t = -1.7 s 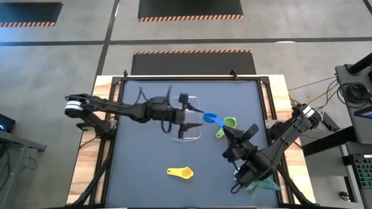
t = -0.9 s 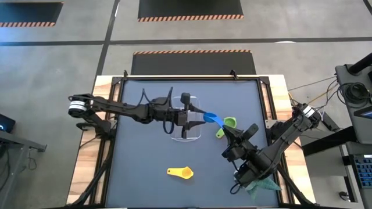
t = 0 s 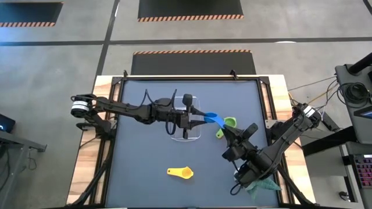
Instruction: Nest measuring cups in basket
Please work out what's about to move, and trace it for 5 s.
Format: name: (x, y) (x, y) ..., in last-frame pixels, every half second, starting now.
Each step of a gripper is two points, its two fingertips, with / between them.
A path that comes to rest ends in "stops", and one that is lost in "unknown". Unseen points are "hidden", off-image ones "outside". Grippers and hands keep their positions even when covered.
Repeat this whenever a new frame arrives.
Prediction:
blue measuring cup: (213, 119) (212, 117) (211, 115) (211, 113) (211, 113) (211, 113) (211, 113) (211, 113) (211, 114) (214, 112) (219, 108)
robot's left gripper: (208, 116)/(207, 121) (207, 118)/(207, 123) (207, 120)/(206, 123) (191, 114)/(191, 116) (168, 105)/(169, 107) stops
robot's right gripper: (225, 127)/(226, 125) (225, 128)/(230, 121) (234, 129)/(237, 121) (228, 124)/(232, 117) (212, 111)/(214, 104) (213, 91)/(216, 89) (210, 98)/(213, 94) (210, 103)/(213, 98) (207, 106)/(210, 103) (206, 107)/(207, 106) (208, 104)/(208, 104)

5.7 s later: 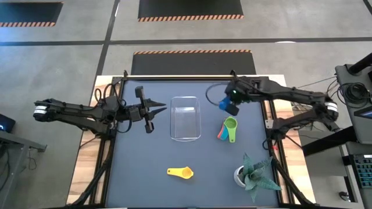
blue measuring cup: (226, 103) (229, 113) (231, 119) (230, 120) (229, 122) (229, 124) stops
robot's left gripper: (166, 105)/(167, 107) (166, 105)/(167, 107) (166, 105)/(167, 107) (166, 105)/(167, 107) (166, 105)/(167, 107) (166, 105)/(167, 107) (166, 105)/(167, 107) (183, 113)/(183, 115) (203, 119)/(203, 121) (215, 122)/(215, 124) (215, 121)/(215, 123)
robot's right gripper: (227, 96)/(227, 96) (233, 109)/(233, 109) (233, 119)/(233, 119) (231, 123)/(231, 123) (230, 129)/(230, 127) (227, 133)/(227, 129) (223, 139)/(224, 135) (227, 130)/(227, 129) (227, 132)/(227, 132) (228, 134)/(228, 134) (227, 136)/(227, 135)

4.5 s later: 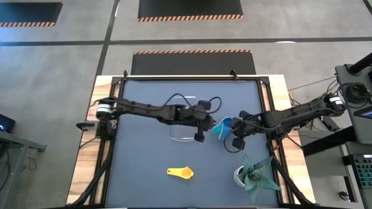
robot's left gripper: (215, 122)/(215, 124) (215, 121)/(215, 123) (217, 121)/(217, 123) (220, 124)/(220, 126) (217, 120)/(217, 122) (215, 121)/(216, 123) (217, 120)/(217, 122) (203, 130)/(203, 132) (178, 152)/(177, 154) (175, 168)/(174, 171) (178, 165)/(178, 174)
robot's right gripper: (228, 134)/(228, 134) (227, 136)/(227, 135) (225, 136)/(225, 136) (225, 136)/(225, 136) (223, 136)/(224, 136) (220, 134)/(220, 134) (221, 133)/(221, 133) (223, 122)/(223, 122) (230, 114)/(230, 114) (232, 113)/(232, 112) (233, 110)/(233, 110)

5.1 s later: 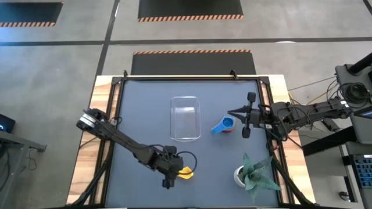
yellow measuring cup: (181, 172) (181, 172) (181, 172) (181, 172) (183, 171) (183, 171) (183, 169) (184, 168) (184, 168) (187, 161) (196, 146)
robot's left gripper: (179, 165)/(178, 174) (178, 166)/(178, 177) (178, 166)/(178, 176) (178, 166)/(178, 175) (178, 168)/(178, 174) (178, 169)/(178, 174) (180, 163)/(180, 173) (181, 164)/(181, 172) (181, 165)/(181, 171) (180, 160)/(180, 166) (191, 144)/(191, 150)

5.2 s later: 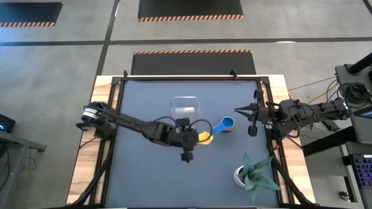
yellow measuring cup: (201, 139) (210, 126) (218, 119) (223, 122) (226, 122) (226, 124) stops
robot's left gripper: (195, 137)/(196, 143) (204, 124)/(206, 131) (212, 116)/(214, 123) (218, 121)/(219, 127) (221, 123)/(223, 129) (221, 122)/(223, 128) (219, 123)/(222, 128) (219, 123)/(222, 129) (226, 125)/(227, 133) (214, 128)/(214, 135) (200, 126)/(200, 132)
robot's right gripper: (240, 108)/(240, 108) (241, 108)/(241, 108) (243, 108)/(243, 108) (250, 106)/(250, 106) (249, 108)/(249, 108) (248, 108)/(248, 108) (248, 109)/(248, 109) (248, 109)/(248, 109) (248, 109)/(248, 109) (247, 109)/(247, 109) (242, 112)/(242, 112)

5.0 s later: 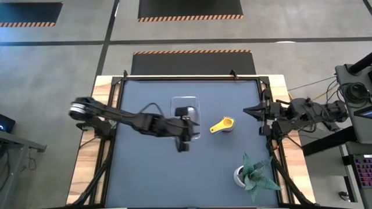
robot's left gripper: (200, 126)/(200, 132) (181, 111)/(183, 118) (175, 107)/(177, 113) (163, 101)/(165, 107) (155, 97)/(157, 103) stops
robot's right gripper: (242, 112)/(242, 112) (230, 115)/(230, 115) (231, 122)/(231, 122) (233, 130)/(233, 130) (230, 130)/(230, 129) (225, 134)/(225, 125) (223, 138)/(224, 127) stops

